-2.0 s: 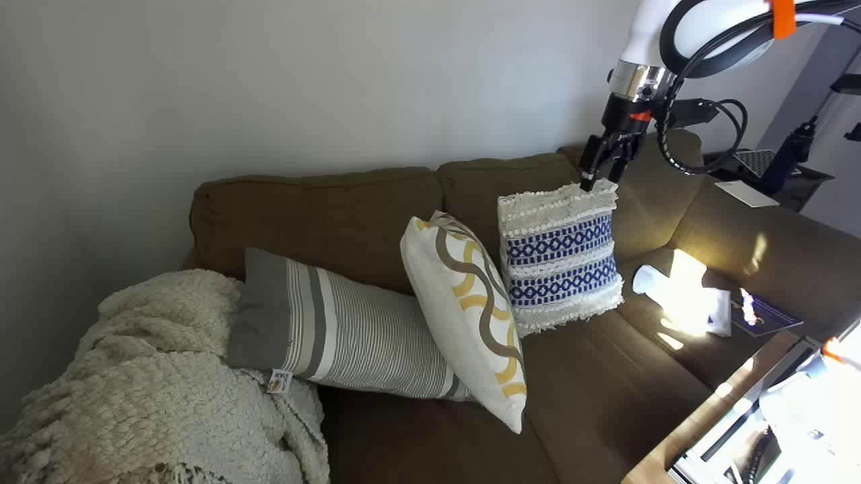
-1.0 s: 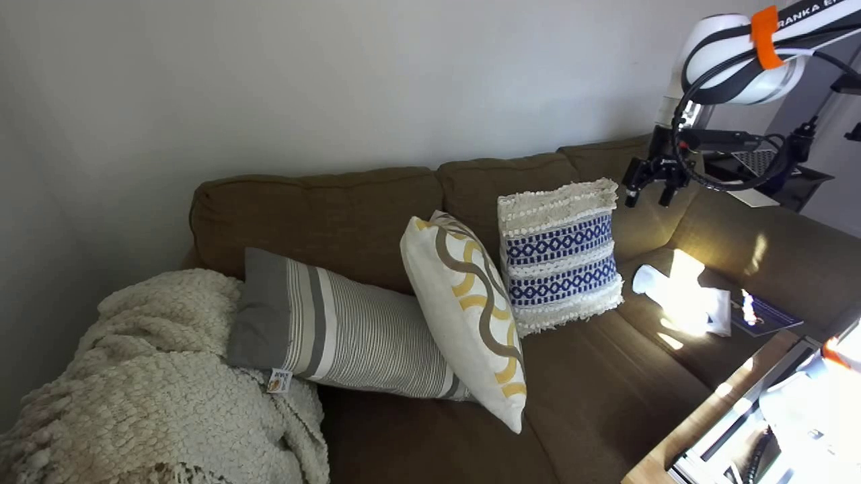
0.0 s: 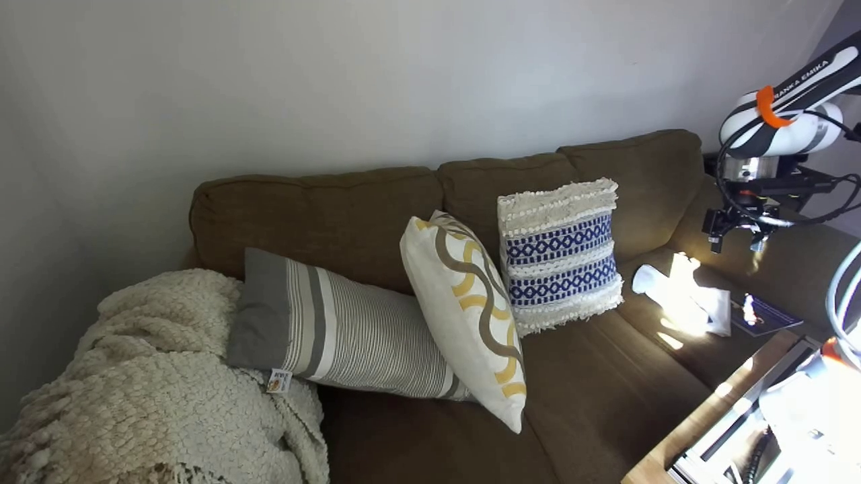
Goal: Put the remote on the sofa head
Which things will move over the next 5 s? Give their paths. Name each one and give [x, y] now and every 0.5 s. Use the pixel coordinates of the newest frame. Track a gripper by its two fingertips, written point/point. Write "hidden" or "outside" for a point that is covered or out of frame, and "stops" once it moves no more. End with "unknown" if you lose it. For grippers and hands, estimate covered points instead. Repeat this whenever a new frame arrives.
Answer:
gripper: [754, 250]/[717, 253] [736, 257]/[699, 258] [749, 285]/[711, 283] [738, 280]/[701, 278] [713, 289]/[683, 279] [734, 303]/[705, 293] [727, 296]/[699, 290] [718, 305]/[696, 301] [713, 302]/[695, 299] [706, 302]/[688, 299] [702, 307]/[686, 304]

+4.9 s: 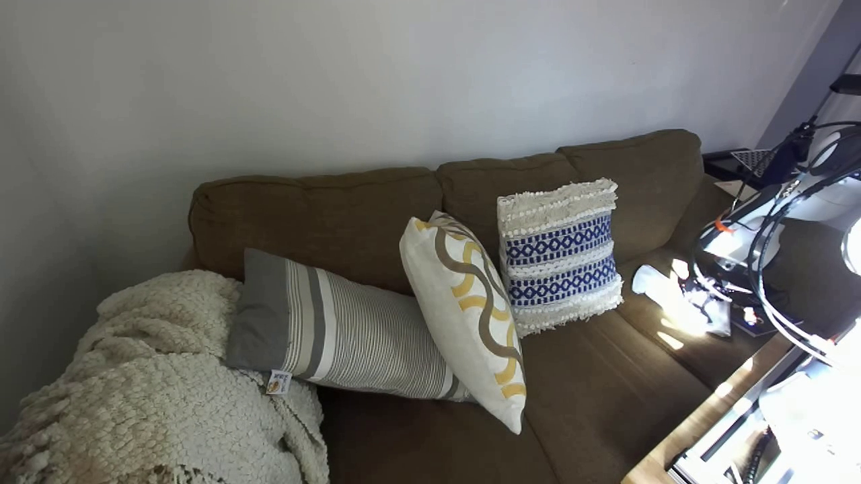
black remote control: [700, 307] [700, 307] [700, 307] [700, 307] [695, 289] [691, 253] [670, 213] [651, 186] [639, 165] [622, 152] [600, 146]
gripper: [703, 306]/[686, 303] [703, 306]/[688, 303] [702, 307]/[687, 304] [700, 307]/[688, 304] [706, 297]/[693, 295] [704, 255]/[694, 256] [677, 211]/[669, 215] [658, 178]/[649, 183] [660, 175]/[651, 181] [616, 141]/[610, 146] [583, 131]/[578, 134]

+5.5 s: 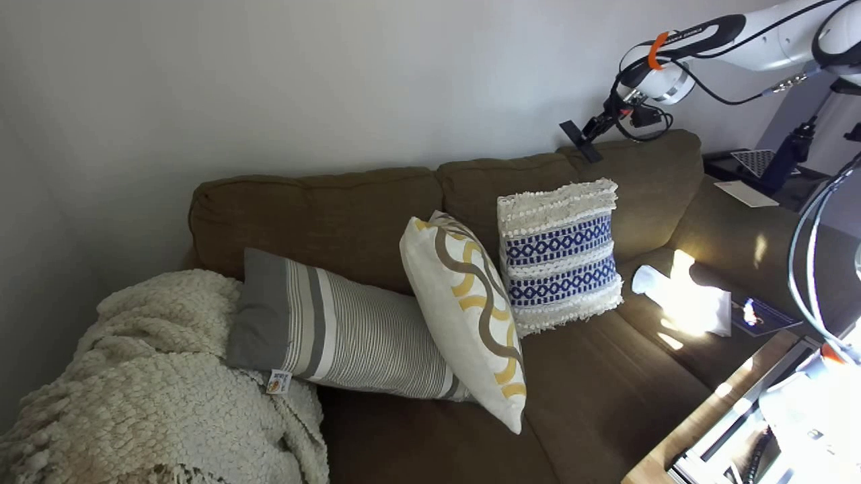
black remote control: [580, 141] [576, 148] [573, 155] [567, 158] [552, 150] [544, 152] [535, 155] [535, 157] [535, 160] [535, 164] [534, 168]
gripper: [588, 142]/[581, 144] [582, 159]/[573, 159] [583, 165]/[573, 165] [576, 158]/[565, 159] [560, 147]/[550, 149] [553, 150]/[544, 152] [541, 158]/[532, 160] [542, 165]/[532, 167] [542, 159]/[533, 160] [546, 158]/[530, 159] [547, 141]/[529, 142]

